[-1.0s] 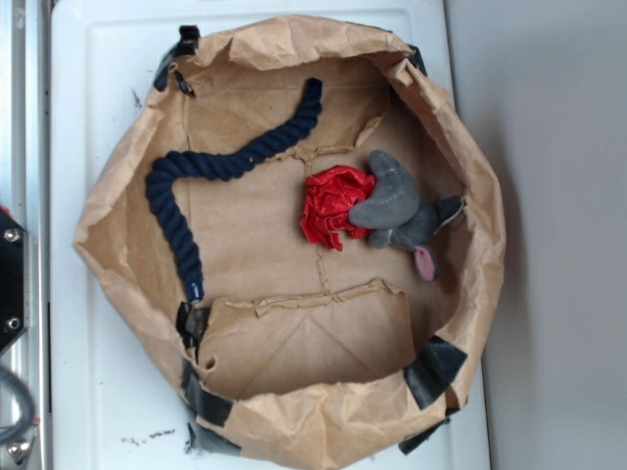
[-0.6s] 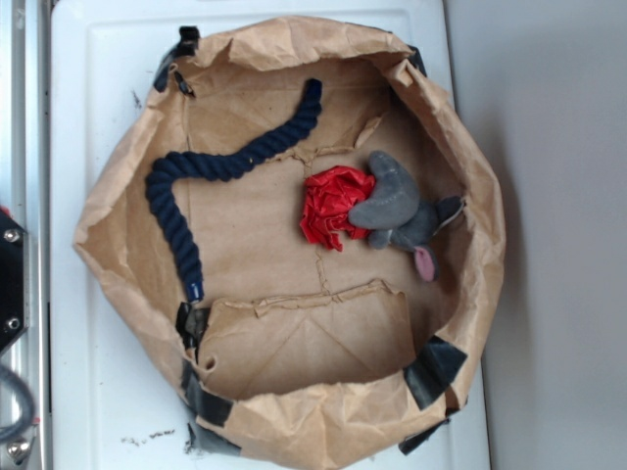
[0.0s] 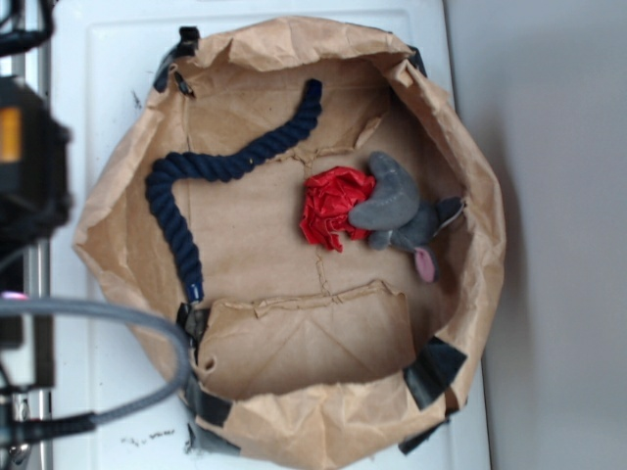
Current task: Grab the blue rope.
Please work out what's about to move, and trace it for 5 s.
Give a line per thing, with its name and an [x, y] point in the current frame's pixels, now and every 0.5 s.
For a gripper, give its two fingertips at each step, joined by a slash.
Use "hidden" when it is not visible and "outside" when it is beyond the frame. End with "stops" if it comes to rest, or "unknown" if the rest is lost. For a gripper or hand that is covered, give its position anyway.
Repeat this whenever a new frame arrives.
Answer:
crumpled red paper: [336, 205] [336, 205] [336, 205] [343, 201] [356, 180] [354, 183] [352, 180] [348, 179] [344, 182] stops
gray plush mouse: [402, 210] [402, 210] [401, 210] [401, 205] [414, 194] [410, 199] [409, 201] [407, 200] [399, 203] stops
black robot gripper: outside [223, 274]/[216, 171] [294, 217]/[292, 142] [314, 206]/[312, 144] [319, 188]/[315, 157] [311, 199]/[306, 159] [217, 227]/[207, 132] [250, 216]/[242, 124] [294, 192]/[291, 117] [280, 184]/[277, 129] [225, 201]/[219, 140]

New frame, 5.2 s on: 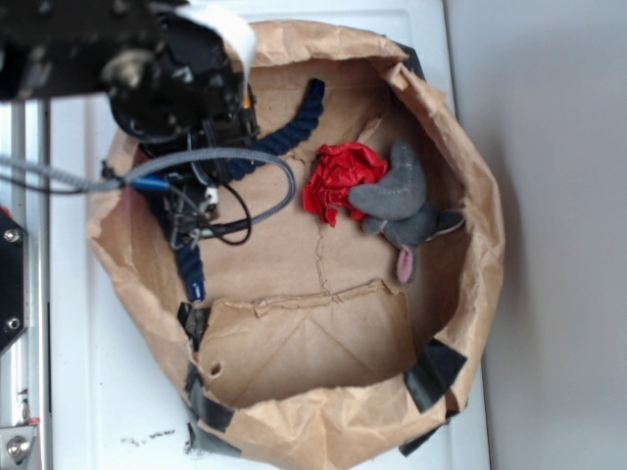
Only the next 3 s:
blue rope: [220, 176] [220, 176] [220, 176] [220, 176] [227, 176] [245, 175] [262, 175]
crumpled red paper: [342, 180] [342, 180] [342, 180] [342, 180] [341, 183] [338, 188] [336, 194]
gray plush mouse: [403, 206] [403, 206] [403, 206] [403, 206] [401, 208] [397, 214] [393, 221]
black robot gripper: [203, 208]/[196, 145] [214, 211]/[203, 129] [229, 217]/[217, 125] [237, 229]/[229, 142] [222, 237]/[214, 160] [246, 216]/[241, 157] [271, 196]/[268, 153]

